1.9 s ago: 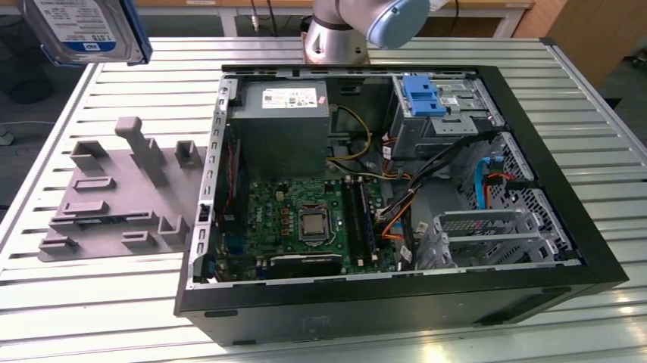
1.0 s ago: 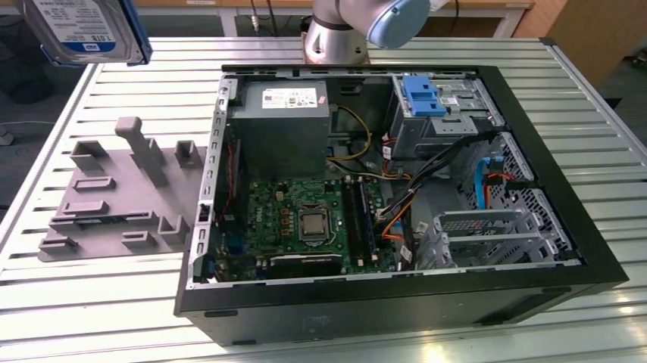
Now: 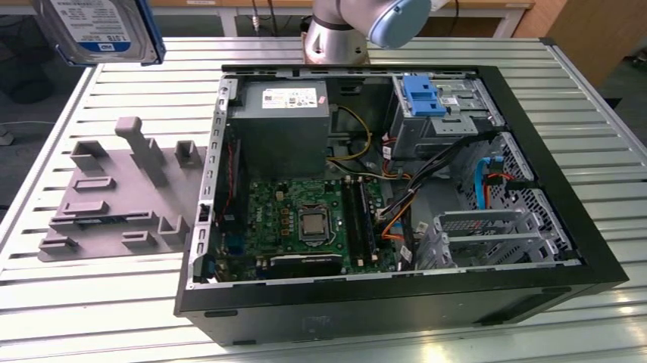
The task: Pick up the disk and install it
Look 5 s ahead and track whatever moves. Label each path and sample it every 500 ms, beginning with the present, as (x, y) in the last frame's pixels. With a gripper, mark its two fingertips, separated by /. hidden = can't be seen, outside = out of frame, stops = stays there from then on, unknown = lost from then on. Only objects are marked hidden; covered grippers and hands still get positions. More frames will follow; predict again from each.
hard disk in blue caddy: (96, 16) (102, 16) (108, 16) (114, 16) (120, 16) (125, 16) (130, 16) (135, 16) (139, 16) (142, 16) (146, 16)

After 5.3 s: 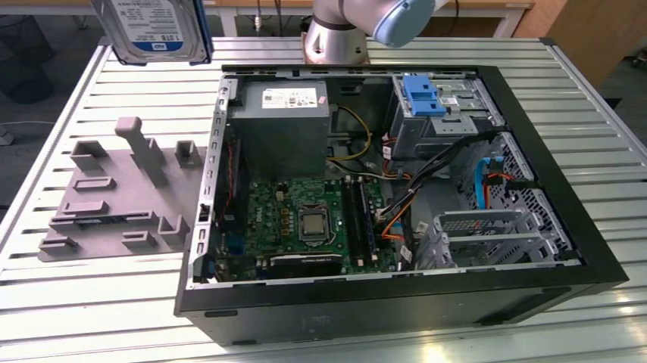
hard disk in blue caddy: (148, 16) (152, 16) (156, 16) (161, 16) (167, 16) (172, 16) (177, 16) (182, 16) (187, 16) (194, 16) (202, 16)

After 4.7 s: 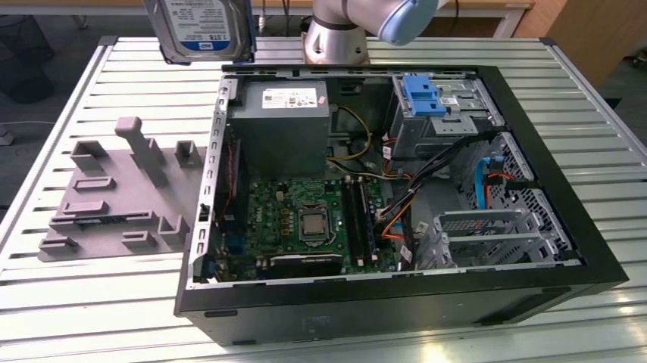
hard disk in blue caddy: (197, 16) (206, 16) (215, 16) (225, 16) (233, 16) (242, 16) (251, 16) (260, 16) (268, 15) (274, 15) (280, 15)

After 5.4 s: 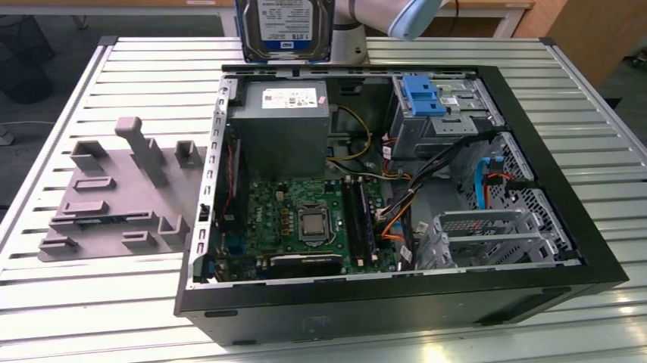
hard disk in blue caddy: (284, 15) (284, 15) (289, 15) (298, 15) (313, 15) (325, 15) (336, 15) (348, 15) (355, 15) (362, 15) (369, 15)

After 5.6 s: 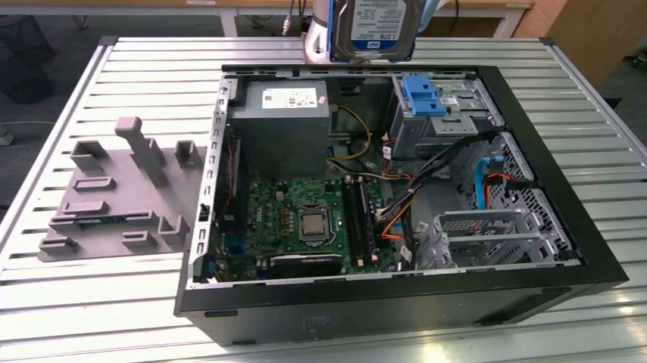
hard disk in blue caddy: (378, 15) (378, 15) (378, 15) (377, 16) (375, 17) (373, 21) (369, 26) (364, 31) (361, 35) (360, 37) (362, 42)

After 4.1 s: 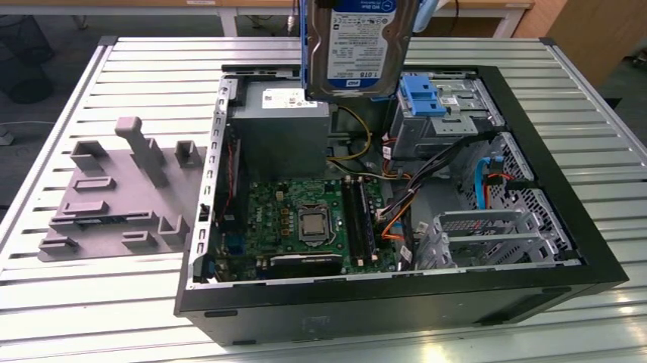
hard disk in blue caddy: (360, 36) (361, 38) (363, 42) (365, 48) (366, 51) (366, 51) (366, 52) (367, 54) (368, 57) (371, 67) (373, 73)
robot gripper: (327, 7)/(327, 0) (327, 9)/(327, 1) (329, 15)/(329, 4) (331, 22)/(330, 10) (332, 26)/(331, 14) (332, 27)/(331, 15) (332, 28)/(331, 16) (332, 30)/(331, 18) (333, 34)/(332, 22) (335, 46)/(334, 33) (337, 53)/(336, 40)

